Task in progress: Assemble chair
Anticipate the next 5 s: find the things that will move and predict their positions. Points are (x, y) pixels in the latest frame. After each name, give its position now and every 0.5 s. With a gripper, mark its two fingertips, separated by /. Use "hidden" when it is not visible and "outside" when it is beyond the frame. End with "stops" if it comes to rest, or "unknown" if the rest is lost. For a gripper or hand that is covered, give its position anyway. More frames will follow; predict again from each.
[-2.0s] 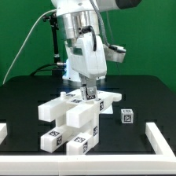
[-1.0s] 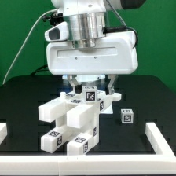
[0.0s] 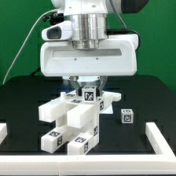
white chair assembly: (79, 119) (79, 119) (81, 119) (82, 120) (82, 120) (82, 120) (84, 121) stops
white tagged cube nut: (89, 94) (89, 95) (91, 96) (93, 96) (93, 96) (95, 96) (99, 96) (102, 97) (103, 97) (103, 97) (102, 97)
gripper: (83, 96)/(96, 96) (84, 95)/(93, 97) (89, 96)/(93, 98) (85, 96)/(106, 98) (82, 97)/(112, 97) (90, 97)/(103, 97) (92, 97)/(103, 98) (98, 97)/(104, 99) (90, 97)/(112, 99) (87, 99)/(116, 98) (89, 98)/(114, 98)

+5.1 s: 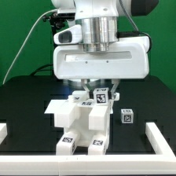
white chair assembly: (85, 122) (85, 122) (87, 122) (87, 122) (87, 122) (87, 122) (87, 122) (89, 122) stops
white tagged cube nut: (101, 97) (101, 96) (103, 96) (104, 97) (104, 97) (102, 97) (103, 97) (107, 97) stops
gripper: (94, 98)/(110, 98) (97, 97)/(107, 99) (104, 97)/(107, 100) (96, 96)/(115, 100) (90, 96)/(117, 96) (94, 96)/(112, 96) (99, 95)/(109, 97) (104, 95)/(107, 97) (99, 94)/(112, 99) (93, 95)/(118, 96) (90, 100)/(120, 99)

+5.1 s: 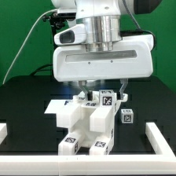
white chair assembly: (89, 122) (88, 121) (89, 121) (90, 121) (91, 121) (92, 121) (92, 121) (92, 121) (94, 120) (96, 120) (97, 119)
white tagged cube nut: (107, 98) (104, 98) (105, 98) (107, 98) (108, 99) (109, 99) (109, 99) (109, 99) (109, 98) (110, 98) (111, 98)
gripper: (93, 100)/(116, 99) (99, 99)/(111, 100) (100, 99)/(110, 100) (104, 98)/(109, 101) (107, 98)/(109, 101) (108, 97)/(109, 103) (102, 96)/(124, 101) (94, 101)/(124, 102) (103, 101)/(115, 102) (105, 101)/(115, 103) (102, 100)/(118, 103)

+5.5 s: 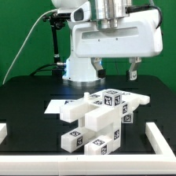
gripper: (104, 78)/(129, 79) (102, 81)/(127, 83) (105, 79)/(129, 80) (118, 70)/(141, 72) (118, 76)/(139, 77) (122, 92)/(142, 95) (121, 103)/(141, 108) (121, 104)/(141, 110) (121, 108)/(142, 113) (119, 113)/(140, 119) (125, 114)/(134, 117)

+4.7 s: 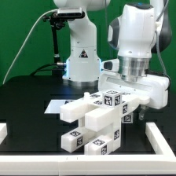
white tagged cube nut: (127, 116) (126, 118) (133, 112) (129, 94) (118, 69) (107, 74) (102, 74) (85, 78) (84, 87) (87, 89) (86, 90)
gripper: (121, 113)/(137, 118) (125, 114)/(133, 117) (125, 114)/(133, 117) (137, 84)/(146, 85) (116, 66)/(126, 66) (103, 71)/(114, 71) (101, 71)/(112, 71) (80, 78)/(92, 78) (81, 84)/(92, 85) (83, 87)/(94, 88) (81, 89)/(93, 89)

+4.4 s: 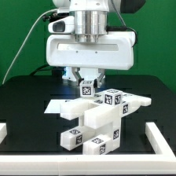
white chair assembly: (99, 118) (99, 119) (98, 119) (98, 119) (98, 119) (95, 119) (92, 118) (92, 118) (92, 119) stops
white tagged cube nut: (113, 97) (111, 99) (110, 99) (110, 99) (110, 99) (108, 99) (104, 98) (105, 98) (105, 98) stops
white tagged cube nut: (87, 89) (86, 90) (86, 92) (86, 92) (86, 92) (83, 91) (79, 90) (78, 90) (79, 91) stops
gripper: (83, 86)/(95, 87) (82, 88)/(93, 89) (78, 89)/(96, 90) (74, 88)/(100, 90) (73, 87)/(99, 89) (67, 89)/(91, 91) (74, 90)/(84, 91) (75, 90)/(84, 91) (77, 91)/(80, 93) (77, 90)/(87, 94) (70, 90)/(95, 92)

